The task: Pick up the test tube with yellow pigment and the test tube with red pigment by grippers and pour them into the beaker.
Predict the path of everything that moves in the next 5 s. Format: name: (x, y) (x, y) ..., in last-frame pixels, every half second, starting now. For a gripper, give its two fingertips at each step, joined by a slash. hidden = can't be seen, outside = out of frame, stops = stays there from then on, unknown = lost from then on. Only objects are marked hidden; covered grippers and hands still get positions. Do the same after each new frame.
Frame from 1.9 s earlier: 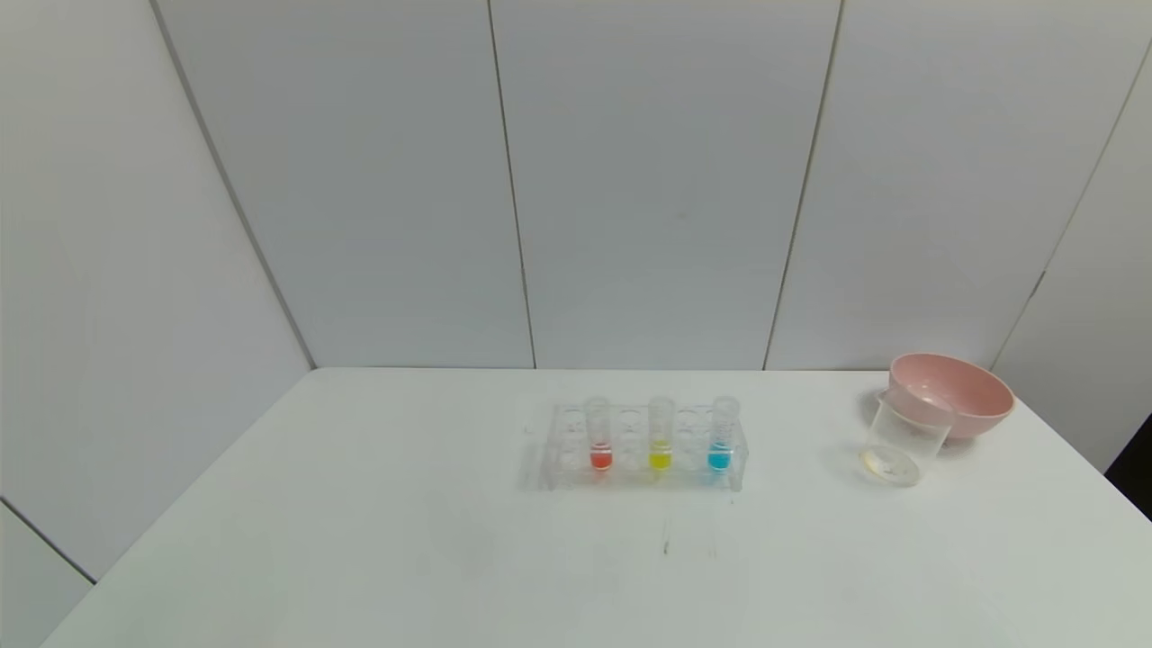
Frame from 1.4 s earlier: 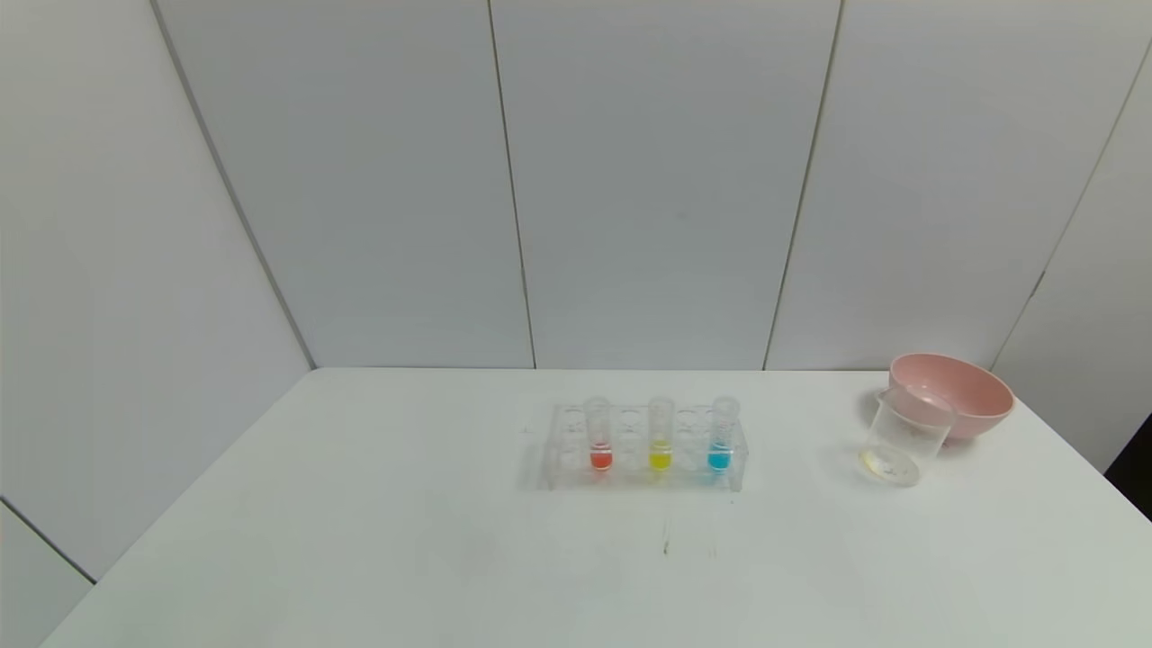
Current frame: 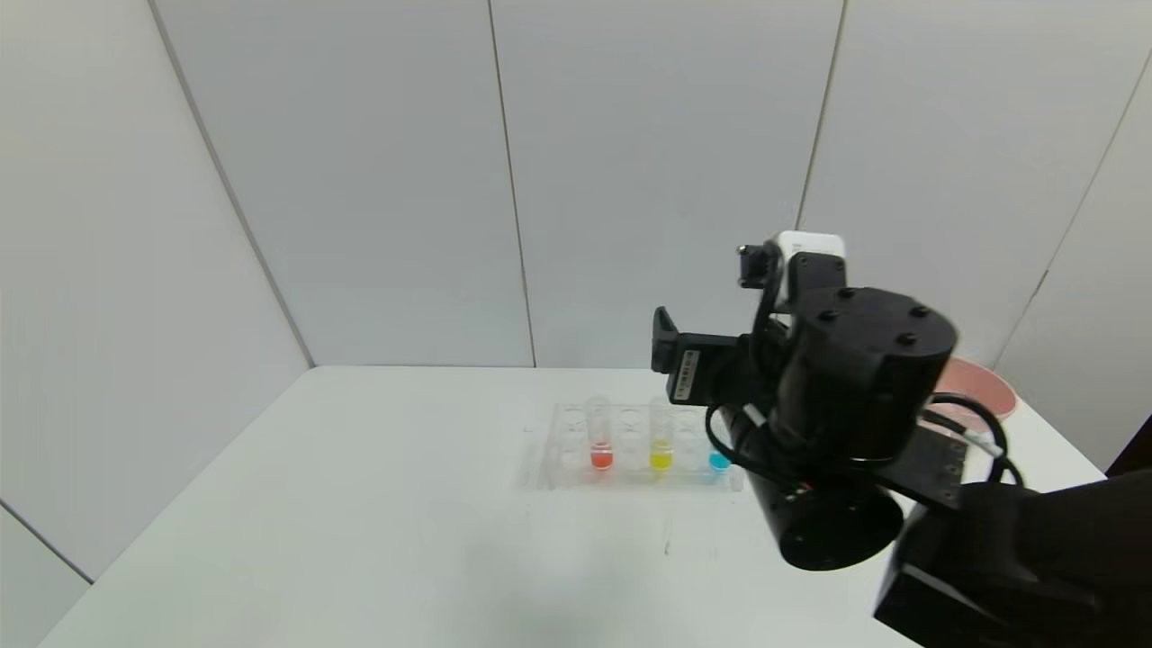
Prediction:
test tube with red pigment: (599, 437) (599, 437) hidden hidden hidden hidden hidden hidden (686, 299) (869, 280) (1033, 288)
robot's right gripper: (661, 318)/(764, 327) (592, 376)/(683, 381) (572, 411)/(656, 412) (554, 420)/(634, 416) (561, 427)/(631, 423) (589, 423)/(610, 421) (591, 408)/(612, 406) (594, 359)/(616, 357) (656, 277)/(680, 278) (858, 267)/(881, 267) (1015, 280)/(1036, 271)

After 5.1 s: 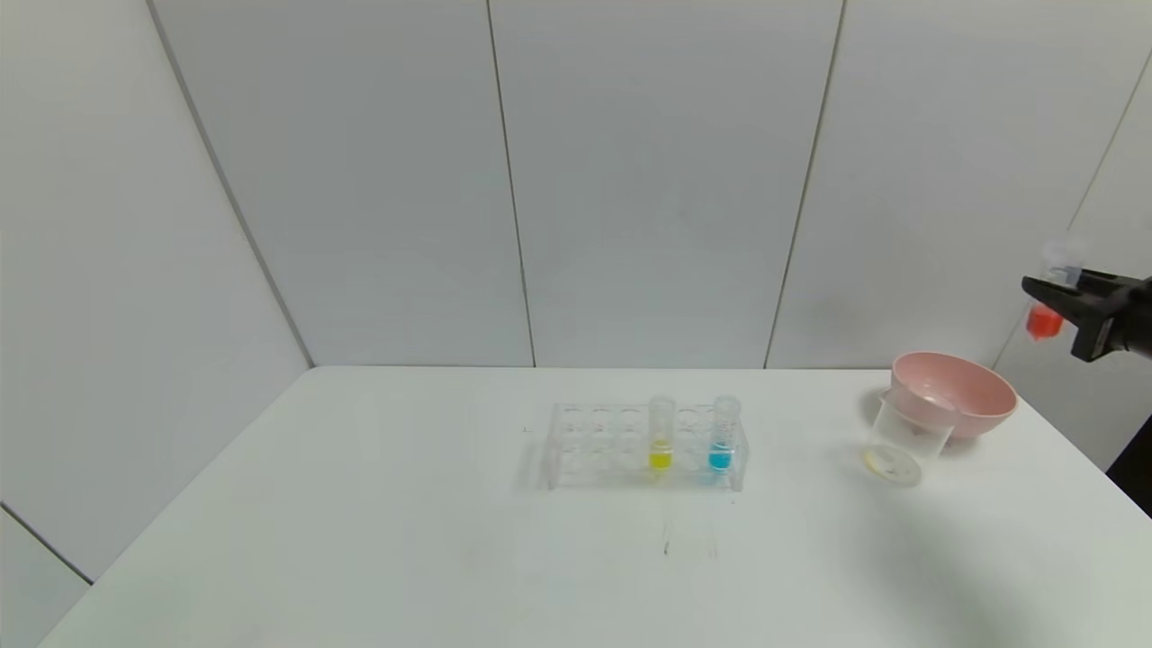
test tube with red pigment: (1053, 290) (1045, 342) (1017, 352) (1005, 353) (996, 354) (989, 356) (991, 358) (994, 355) (995, 342) (991, 316) (986, 290)
robot's right gripper: (1025, 287)/(1045, 278) (1020, 347)/(1037, 330) (990, 360)/(1004, 340) (987, 361)/(998, 341) (982, 362)/(991, 341) (972, 361)/(979, 340) (977, 363)/(983, 342) (985, 361)/(988, 341) (998, 357)/(1000, 337) (1000, 350)/(1002, 330) (968, 294)/(985, 277)

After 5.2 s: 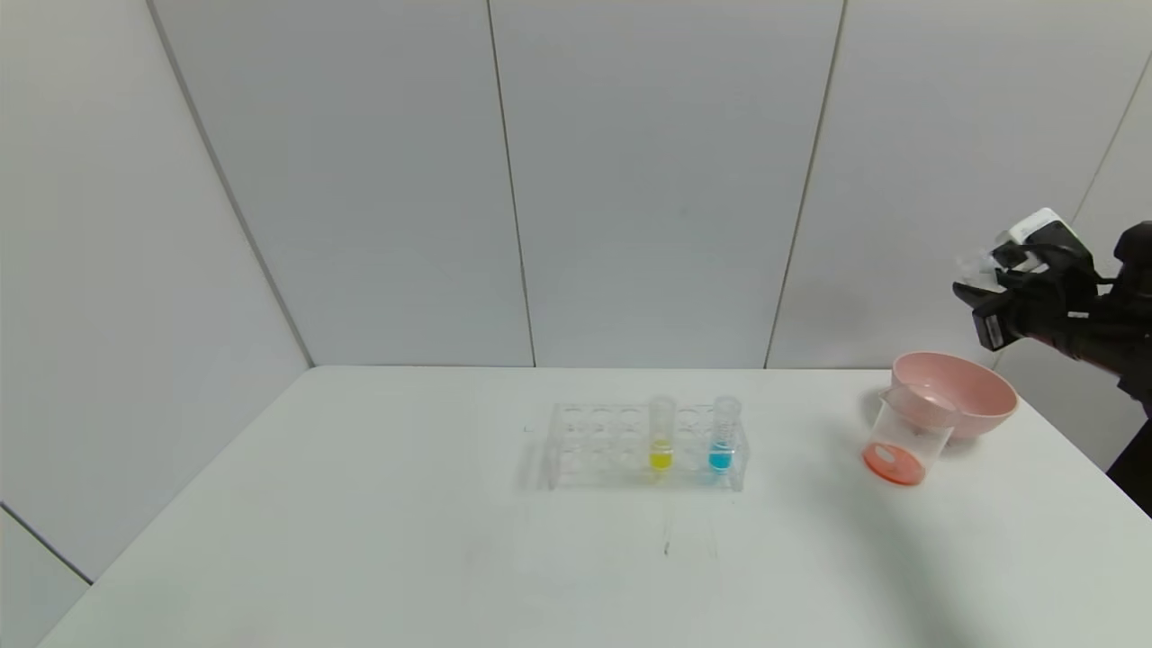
test tube with red pigment: (985, 279) (990, 340) (959, 381) (940, 394) (940, 394) hidden hidden (940, 394) stops
robot's right gripper: (960, 290)/(981, 279) (975, 336)/(995, 335) (961, 354)/(1009, 354) (954, 300)/(1020, 301) (870, 254)/(957, 262) (743, 331)/(840, 333) (656, 425)/(750, 416) (623, 441)/(709, 429) (614, 433)/(693, 421) (631, 426)/(692, 418) (651, 425)/(670, 422)

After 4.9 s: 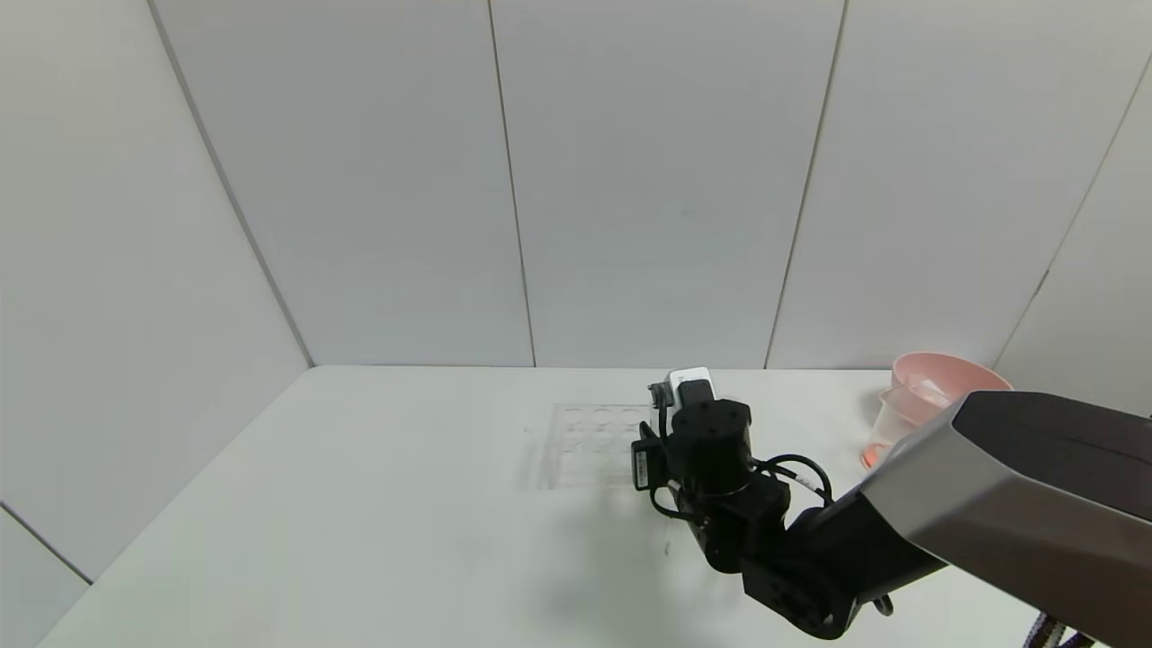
test tube with yellow pigment: hidden hidden (709, 328) (797, 298) (917, 286) (984, 310) (1008, 332) (993, 333) (981, 341) (972, 354) (976, 345)
robot's right gripper: (648, 425)/(676, 421) (654, 414)/(673, 411) (667, 352)/(688, 350) (791, 263)/(814, 264) (912, 273)/(932, 268) (974, 312)/(991, 299) (990, 337)/(1004, 320) (975, 336)/(987, 317) (967, 347)/(977, 328) (958, 358)/(966, 339) (957, 347)/(964, 328)

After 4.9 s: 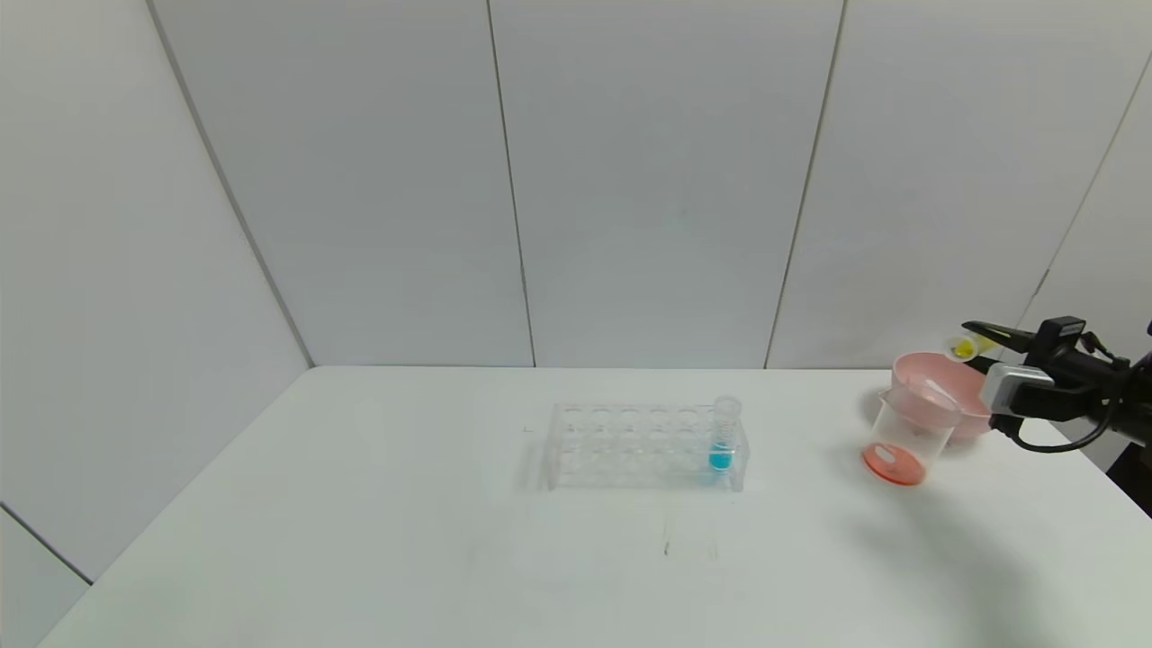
test tube with yellow pigment: (976, 346) (977, 342) (977, 340) (980, 335) (982, 329) (988, 323) (992, 293) (1019, 337) (988, 365) (965, 399) (963, 401)
robot's right gripper: (957, 349)/(965, 330) (959, 348)/(965, 329) (961, 347)/(967, 329) (964, 340)/(970, 322) (965, 337)/(970, 320) (968, 331)/(973, 314) (977, 302)/(992, 284) (995, 337)/(1015, 330) (963, 350)/(992, 346) (959, 325)/(1015, 316) (1063, 213)/(1148, 208)

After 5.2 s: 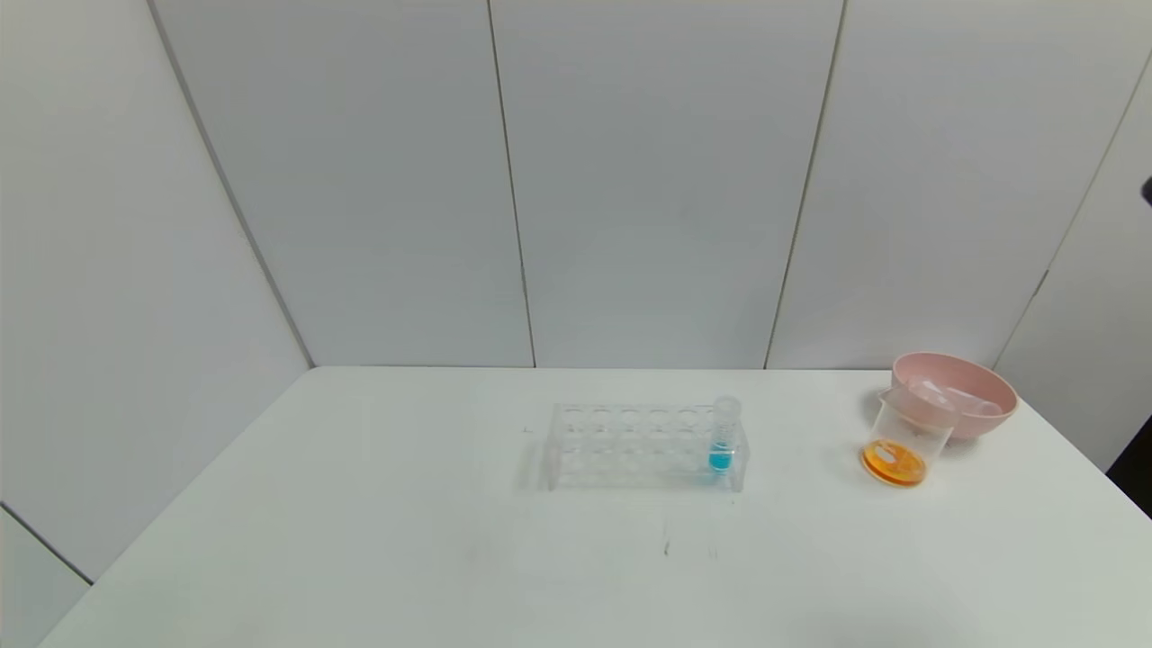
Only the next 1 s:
robot's right gripper: (1150, 192)/outside outside outside

